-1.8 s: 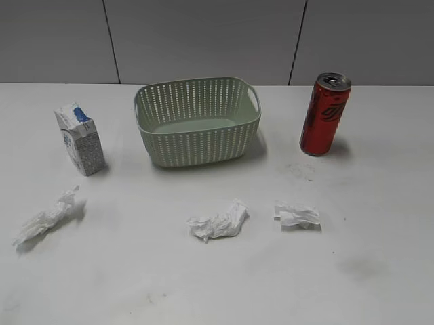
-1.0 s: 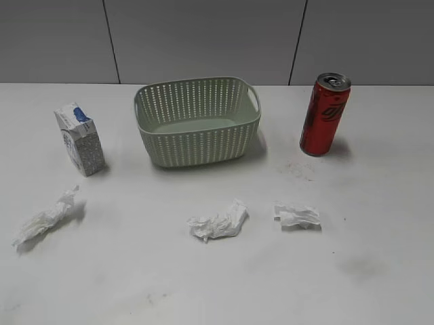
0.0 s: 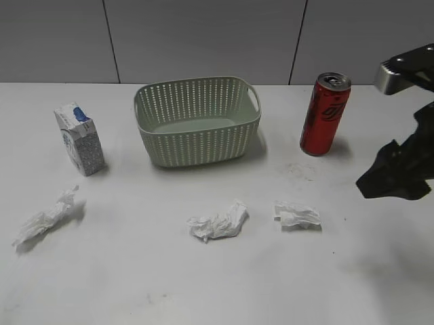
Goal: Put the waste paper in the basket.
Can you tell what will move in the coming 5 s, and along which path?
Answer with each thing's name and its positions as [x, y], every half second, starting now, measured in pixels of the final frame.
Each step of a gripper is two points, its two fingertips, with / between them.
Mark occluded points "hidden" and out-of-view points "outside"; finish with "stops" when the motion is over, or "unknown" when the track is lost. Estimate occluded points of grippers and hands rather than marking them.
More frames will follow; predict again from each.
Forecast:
small folded white tissue: [297, 215] [297, 215] [297, 215] [292, 208] [253, 152] [215, 97] [194, 78] [193, 100] [192, 122] stops
robot's left gripper: outside outside outside outside outside outside outside outside outside outside [6, 176]/[32, 203]
robot's right gripper: [369, 189]/[401, 168] [315, 208]/[340, 181] [288, 228]/[308, 201] [294, 219]/[299, 210] [279, 126]/[279, 126] [203, 55]/[203, 55] [183, 98]/[207, 81] [206, 96]/[234, 80] [336, 109]/[370, 101] outside outside

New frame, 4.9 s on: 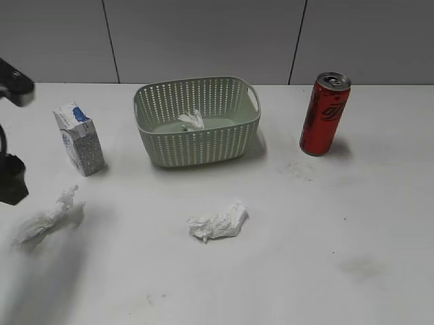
long twisted white tissue: [47, 217] [47, 217] [48, 220] [72, 138] [108, 77] [139, 94] [169, 112] [184, 120] stops
robot's left gripper: outside/[19, 195] [40, 198]/[62, 223] [52, 216]/[68, 230] [66, 158]/[67, 158] outside [188, 66]/[191, 67] [161, 28]/[198, 43] [58, 27]/[96, 35] outside outside outside
robot's right gripper: outside outside outside outside outside outside outside outside [433, 172]/outside [276, 158]/[304, 136] [219, 225]/[241, 196]

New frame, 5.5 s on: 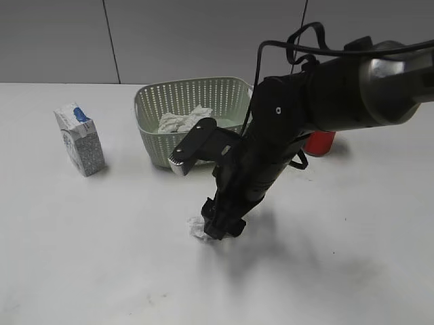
crumpled white tissue: [219, 223] [214, 226] [208, 192] [207, 163] [206, 134] [206, 122] stops
robot's right gripper: [214, 230]/[230, 199] [219, 242]/[232, 215] [222, 204]/[223, 204] [200, 58]/[200, 58] [179, 98]/[206, 84] [208, 85]/[238, 73] [313, 63]/[348, 57] [410, 102]/outside outside outside outside

